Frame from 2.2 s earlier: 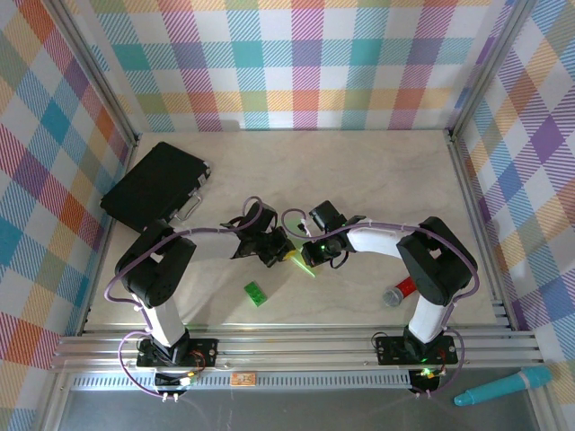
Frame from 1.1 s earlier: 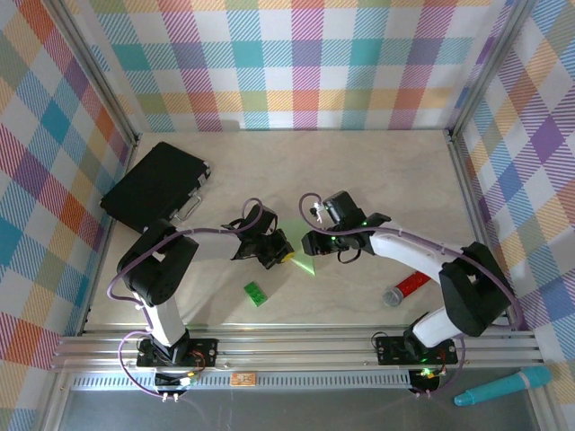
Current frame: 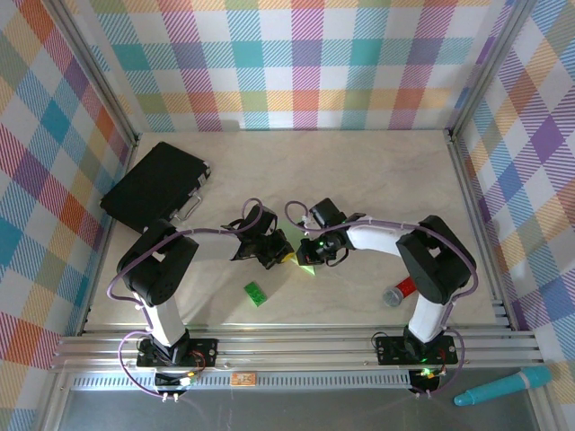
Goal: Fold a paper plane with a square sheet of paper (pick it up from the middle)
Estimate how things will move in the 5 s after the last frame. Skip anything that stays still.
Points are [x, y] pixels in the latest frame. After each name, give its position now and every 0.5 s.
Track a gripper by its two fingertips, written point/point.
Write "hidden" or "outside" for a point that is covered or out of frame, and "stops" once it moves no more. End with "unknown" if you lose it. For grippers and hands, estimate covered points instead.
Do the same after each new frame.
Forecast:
robot's left gripper: [292, 255]/[292, 254] [292, 255]/[292, 255] [291, 255]/[291, 255] [292, 255]/[292, 255] [292, 255]/[292, 254] [293, 252]/[293, 251] [302, 258]/[302, 258] [300, 259]/[300, 259] [283, 247]/[283, 247] [267, 240]/[267, 240] [269, 242]/[273, 238]
robot's right gripper: [298, 263]/[298, 263] [297, 266]/[298, 266] [301, 271]/[302, 271] [311, 271]/[317, 270] [308, 266]/[309, 266] [308, 269]/[309, 269] [308, 269]/[309, 269] [309, 269]/[309, 269] [309, 270]/[310, 270] [309, 263]/[309, 263] [305, 257]/[312, 258]

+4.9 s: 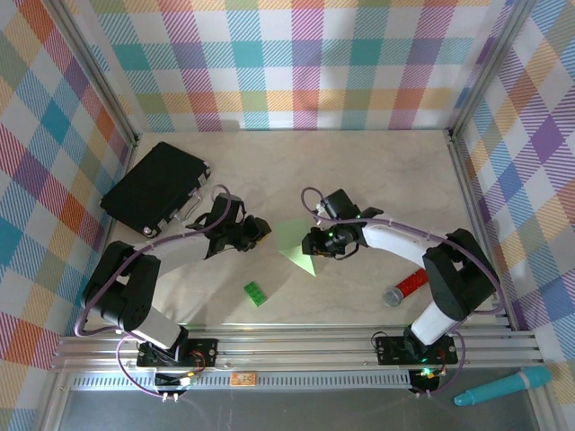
robot's left gripper: [266, 235]/[270, 231] [277, 248]/[282, 244] [277, 251]/[282, 247] [278, 253]/[283, 248] [280, 252]/[284, 248] [282, 250]/[286, 246] [283, 250]/[287, 246] [285, 248]/[285, 248] [287, 237]/[288, 237] stops
robot's right gripper: [303, 252]/[309, 253] [305, 251]/[311, 252] [302, 257]/[307, 259] [302, 258]/[308, 260] [301, 258]/[307, 260] [302, 257]/[308, 260] [302, 258]/[308, 260] [301, 256]/[310, 259] [310, 248]/[323, 243] [302, 260]/[313, 253] [297, 257]/[306, 251]

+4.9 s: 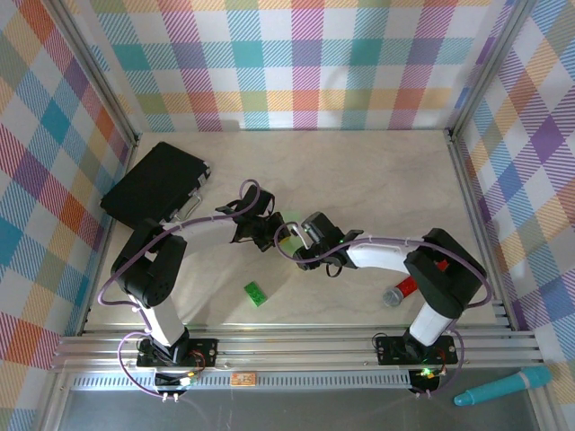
robot's left gripper: [288, 238]/[288, 237] [288, 238]/[288, 238] [288, 238]/[289, 237] [289, 237]/[289, 237] [285, 238]/[288, 236] [262, 229]/[267, 224] [272, 246]/[273, 245] [275, 247]/[275, 246] [275, 247]/[275, 246] [274, 243]/[276, 242] [281, 247]/[287, 241]
robot's right gripper: [298, 258]/[307, 252] [298, 256]/[306, 250] [298, 255]/[306, 250] [299, 255]/[305, 251] [299, 257]/[303, 254] [296, 258]/[299, 255] stops

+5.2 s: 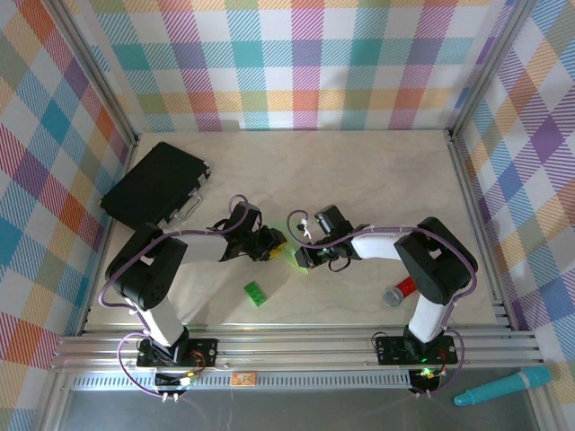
light green folded paper: [285, 243] [286, 243] [286, 243] [287, 244] [288, 244] [288, 245] [291, 244] [294, 242] stops
robot's left gripper: [280, 249]/[286, 243] [279, 251]/[288, 243] [279, 251]/[291, 242] [279, 251]/[291, 242] [279, 251]/[291, 242] [279, 247]/[292, 237] [290, 239]/[294, 235] [300, 239]/[302, 237] stops

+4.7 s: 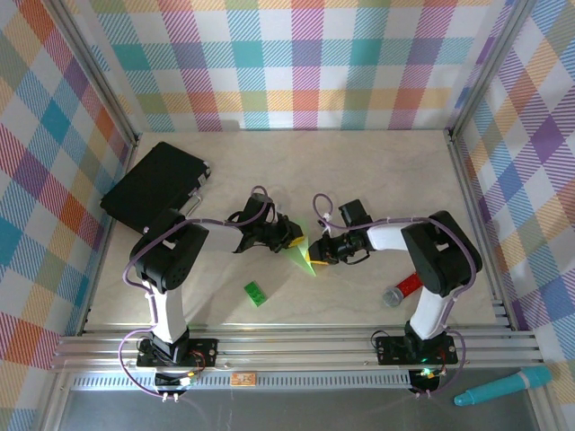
robot's left gripper: [303, 238]/[305, 237] [304, 238]/[306, 237] [304, 238]/[307, 236] [303, 236]/[305, 233] [302, 235]/[305, 233] [293, 245]/[299, 241] [287, 247]/[301, 241] stops

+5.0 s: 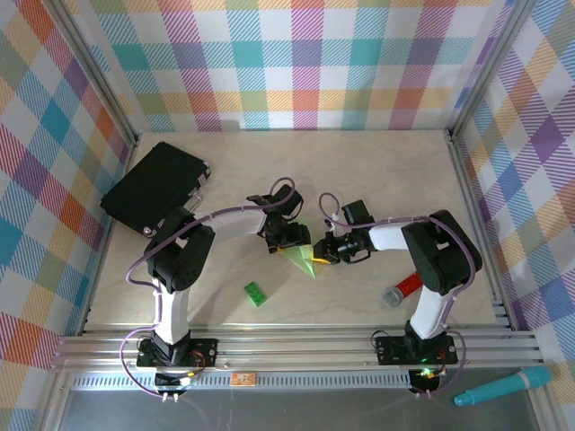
robot's left gripper: [284, 250]/[304, 246] [283, 248]/[303, 245] [295, 236]/[308, 232] [305, 236]/[309, 234] [304, 239]/[306, 239] [303, 243]/[304, 242] stops
robot's right gripper: [311, 257]/[313, 258] [311, 258]/[312, 259] [311, 258]/[312, 259] [310, 258]/[311, 259] [310, 258]/[311, 259] [310, 258]/[311, 259] [310, 258]/[311, 259] [309, 256]/[313, 258] [310, 255]/[313, 256] [305, 264]/[307, 265] [308, 269]/[309, 269]

